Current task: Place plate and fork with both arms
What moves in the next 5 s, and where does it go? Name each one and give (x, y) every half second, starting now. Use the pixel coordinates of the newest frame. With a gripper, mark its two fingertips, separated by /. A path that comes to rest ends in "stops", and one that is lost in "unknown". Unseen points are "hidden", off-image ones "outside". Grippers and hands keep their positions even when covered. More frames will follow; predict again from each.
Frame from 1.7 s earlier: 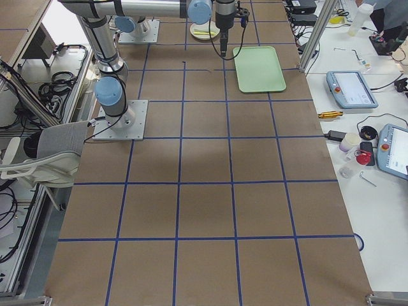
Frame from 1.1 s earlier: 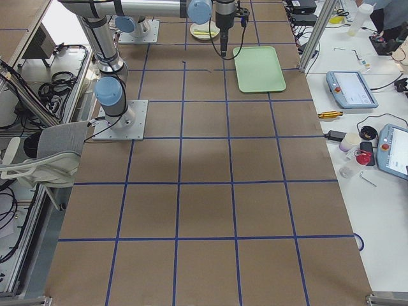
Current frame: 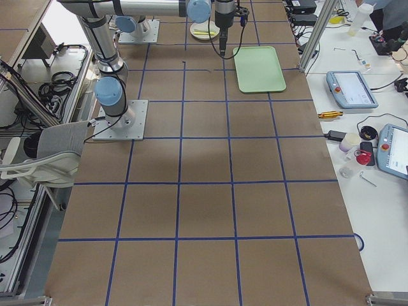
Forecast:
white round plate: (205, 30) (205, 30) (205, 30) (205, 30) (210, 31) (224, 35) (238, 38) (251, 56) (257, 65) stops
yellow fork: (204, 32) (204, 32) (204, 32) (204, 32) (210, 34) (223, 38) (236, 41) (250, 59) (256, 68) stops
pale green spoon: (203, 30) (203, 30) (203, 30) (203, 30) (208, 31) (222, 35) (236, 39) (249, 57) (255, 66) stops
robot's left gripper: outside/(212, 2) (208, 1)/(209, 9) (205, 15)/(205, 21) (202, 20)/(203, 24) (203, 22)/(203, 23) (212, 23)/(212, 23) (232, 28)/(232, 28) (250, 45)/(250, 45) (254, 56)/(254, 56) (251, 45)/(253, 49) (235, 22)/(238, 30)

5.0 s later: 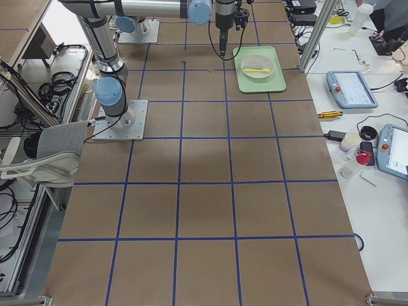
robot's left gripper: (236, 23)/(239, 31) outside/(222, 9) outside/(218, 1) stops
robot's right gripper: (224, 44)/(223, 56) (224, 44)/(222, 56) (224, 46)/(223, 58) (242, 51)/(244, 63) (259, 60)/(259, 70) (254, 63)/(254, 71) (251, 66)/(251, 73) (251, 68)/(251, 76) (250, 70)/(250, 76) (250, 71)/(250, 76) (251, 70)/(251, 72)

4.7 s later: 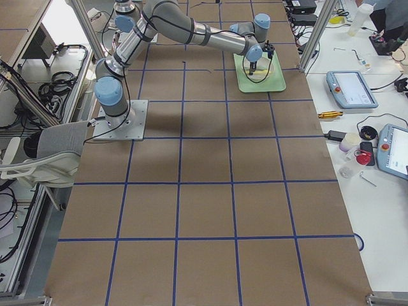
yellow fork: (257, 70) (260, 76) (264, 81) (264, 85) (261, 87) stops
robot's right gripper: (250, 72)/(250, 75) (253, 68)/(253, 71) (260, 78)/(260, 81) (254, 86)/(255, 89) (251, 86)/(252, 89) (246, 71)/(248, 83) (230, 50)/(231, 62) (220, 42)/(220, 54) stops

